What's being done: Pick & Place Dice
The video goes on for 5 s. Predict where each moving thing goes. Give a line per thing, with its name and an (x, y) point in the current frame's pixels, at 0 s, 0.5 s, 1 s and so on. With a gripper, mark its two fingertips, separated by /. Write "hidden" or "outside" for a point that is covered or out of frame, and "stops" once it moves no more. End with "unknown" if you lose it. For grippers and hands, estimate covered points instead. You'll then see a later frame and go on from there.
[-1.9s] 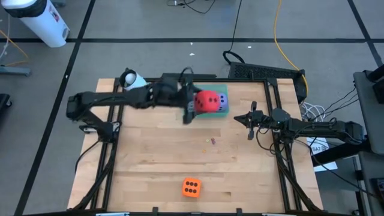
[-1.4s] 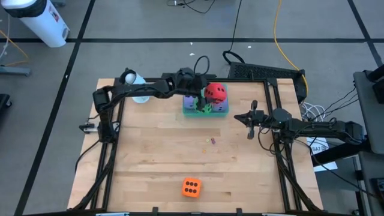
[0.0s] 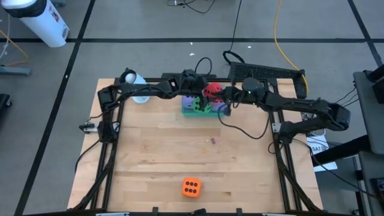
red die: (212, 92) (211, 92) (211, 95) (210, 98) (209, 101) (209, 104) stops
green die: (202, 104) (200, 104) (197, 106) (196, 107) (194, 107) (192, 108) stops
purple die: (189, 101) (187, 100) (185, 101) (183, 102) (182, 102) (181, 103) stops
purple die: (218, 104) (217, 104) (215, 106) (213, 107) (211, 108) (209, 109) hidden hidden hidden hidden hidden
teal plastic tray: (204, 101) (202, 101) (200, 103) (199, 103) (197, 104) (196, 105) stops
robot's left gripper: (212, 86)/(216, 99) (211, 87)/(216, 100) (211, 92)/(215, 104) (210, 91)/(213, 105) (212, 99)/(212, 112) (212, 98)/(213, 112) (212, 95)/(214, 109) stops
robot's right gripper: (213, 93)/(213, 93) (211, 91)/(211, 91) (214, 94)/(214, 94) (214, 94)/(214, 94) (215, 94)/(215, 94) (214, 99)/(214, 99) (214, 103)/(214, 103) (215, 104)/(215, 104) (215, 105)/(215, 105) (212, 102)/(212, 102) (209, 103)/(209, 103)

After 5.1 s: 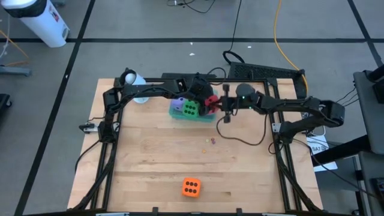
red die: (210, 104) (211, 105) (210, 105) (209, 105) (208, 104) (206, 103) (205, 102) (205, 102) (204, 100) (203, 98) (203, 97)
robot's left gripper: (212, 95)/(214, 108) (213, 96)/(215, 110) (213, 97)/(214, 112) (213, 97)/(215, 111) (213, 96)/(214, 110) (209, 95)/(212, 109) (209, 94)/(211, 108) (208, 93)/(210, 108) (205, 93)/(208, 107) (204, 89)/(207, 103) (204, 87)/(208, 101)

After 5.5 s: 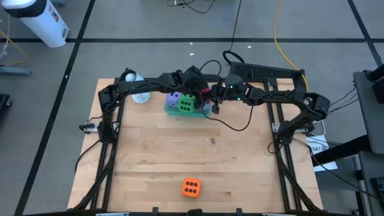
robot's left gripper: (204, 85)/(208, 99) (204, 85)/(208, 99) (203, 86)/(207, 100) (202, 87)/(206, 101) (202, 89)/(207, 101) (202, 87)/(207, 100) (194, 79)/(200, 93) (167, 84)/(173, 98) (151, 99)/(152, 104) (151, 115)/(152, 115) (153, 121)/(153, 121)
robot's right gripper: (208, 101)/(208, 101) (209, 102)/(209, 102) (209, 102)/(209, 102) (206, 99)/(206, 99) (208, 101)/(208, 101) (208, 101)/(208, 101) (207, 100)/(207, 100) (205, 97)/(205, 97) (205, 96)/(205, 96) (216, 96)/(216, 96) (230, 116)/(230, 116)

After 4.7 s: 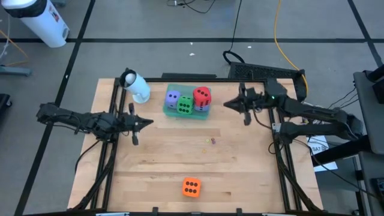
orange die: (191, 187) (191, 187) (191, 187) (191, 187) (191, 187) (191, 187) (191, 187) (191, 187) (193, 186) (192, 173) (190, 160)
robot's left gripper: (153, 121)/(153, 121) (150, 119)/(150, 119) (148, 117)/(148, 117) (149, 121)/(149, 122) (156, 127)/(156, 129) (167, 145)/(167, 145) (174, 158)/(174, 158) (175, 187)/(175, 187) (181, 194)/(181, 194) (186, 184)/(186, 184) (188, 167)/(188, 168)
robot's right gripper: (225, 104)/(225, 104) (232, 122)/(232, 122) (235, 122)/(235, 122) (235, 122)/(235, 122) (233, 127)/(233, 127) (230, 135)/(230, 135) (221, 147)/(221, 147) (216, 171)/(216, 171) (209, 192)/(209, 192) (195, 171)/(195, 171) (189, 153)/(189, 153)

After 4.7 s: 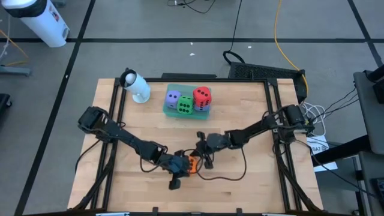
orange die: (190, 164) (190, 158) (183, 153) (188, 155) stops
robot's left gripper: (190, 174)/(190, 174) (185, 163)/(185, 163) (176, 154)/(176, 154) (171, 158)/(171, 159) (180, 163)/(180, 163) (186, 158)/(185, 168) (188, 145)/(190, 159) (187, 144)/(190, 161) (186, 138)/(192, 153) (187, 145)/(193, 160) (186, 144)/(191, 159)
robot's right gripper: (190, 158)/(190, 158) (189, 151)/(189, 151) (190, 152)/(190, 152) (195, 145)/(195, 145) (223, 127)/(223, 127) (233, 126)/(233, 126) stops

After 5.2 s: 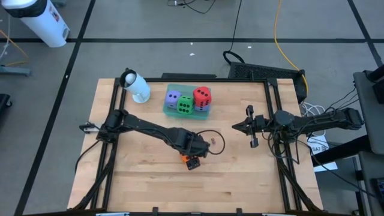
robot's left gripper: (185, 143)/(191, 158) (186, 148)/(191, 162) (189, 152)/(195, 167) (189, 154)/(194, 169) (185, 148)/(190, 164) (185, 147)/(190, 164) (186, 148)/(190, 164) (185, 149)/(189, 164) (186, 148)/(187, 163) (188, 148)/(189, 164) (189, 148)/(190, 162)

